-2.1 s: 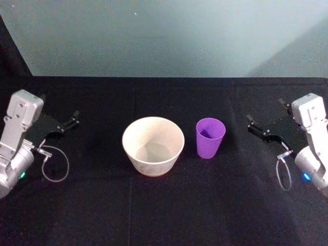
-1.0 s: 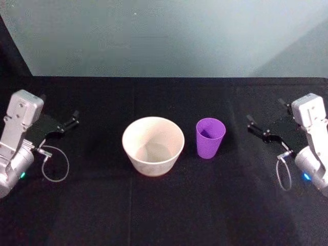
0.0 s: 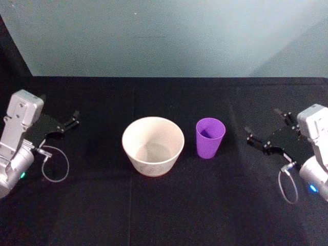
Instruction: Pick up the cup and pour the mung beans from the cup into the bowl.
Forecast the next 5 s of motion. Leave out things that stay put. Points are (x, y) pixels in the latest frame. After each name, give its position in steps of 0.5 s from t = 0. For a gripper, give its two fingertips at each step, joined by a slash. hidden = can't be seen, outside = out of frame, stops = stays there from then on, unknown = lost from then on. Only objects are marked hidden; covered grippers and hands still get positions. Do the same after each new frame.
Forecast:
purple plastic cup: (210, 138) (210, 138) (210, 138) (210, 138) (208, 138) (210, 128) (214, 114) (216, 109) stops
robot's right gripper: (247, 132)/(274, 114) (218, 155)/(242, 134) (201, 149)/(225, 132) (193, 144)/(217, 127) (193, 143)/(214, 129) (197, 132)/(215, 120) (202, 114)/(221, 103) stops

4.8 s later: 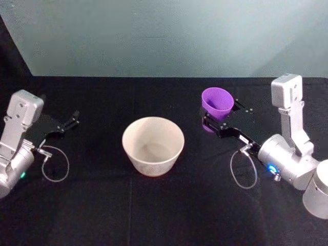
purple plastic cup: (216, 109) (216, 109) (216, 109) (216, 109) (216, 109) (216, 109) (213, 108) (203, 104) (189, 103) (179, 106) (174, 110)
green mung beans: hidden hidden hidden hidden hidden hidden (214, 114) (208, 109) hidden hidden hidden
robot's right gripper: (202, 112)/(221, 101) (202, 112)/(221, 101) (202, 112)/(221, 101) (202, 112)/(221, 101) (202, 112)/(221, 101) (202, 112)/(221, 101) (199, 113)/(218, 100) (191, 112)/(210, 94) (182, 114)/(194, 91) (173, 119)/(180, 94) (168, 121)/(170, 97)

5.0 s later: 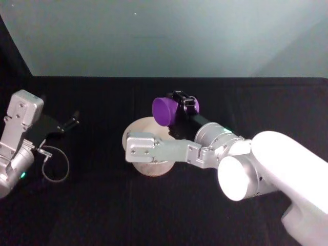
purple plastic cup: (174, 110) (171, 112) (169, 115) (168, 116) stops
green mung beans: hidden (165, 120) (162, 124) (159, 129) (158, 136) (157, 142) (156, 146) (155, 149) stops
robot's right gripper: (168, 121)/(170, 97) (167, 124)/(164, 101) (166, 126)/(161, 104) (166, 127)/(160, 106) (166, 127)/(160, 105) (167, 127)/(160, 106) (167, 127)/(159, 106) (167, 126)/(159, 106) (168, 126)/(158, 106) (168, 126)/(157, 107) (168, 125)/(154, 109)

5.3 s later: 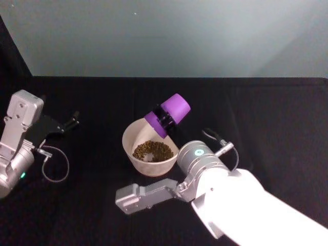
purple plastic cup: (167, 116) (179, 106) (193, 100) (209, 103) (210, 116) (208, 125) (208, 127) stops
robot's right gripper: (168, 125)/(156, 107) (175, 116)/(179, 91) (186, 108)/(203, 87) (195, 108)/(215, 95) (196, 120)/(214, 110) (195, 127)/(213, 117) (191, 129)/(216, 117) (196, 108)/(223, 95) (234, 92)/(262, 82) (238, 115)/(267, 107) (238, 115)/(266, 107)

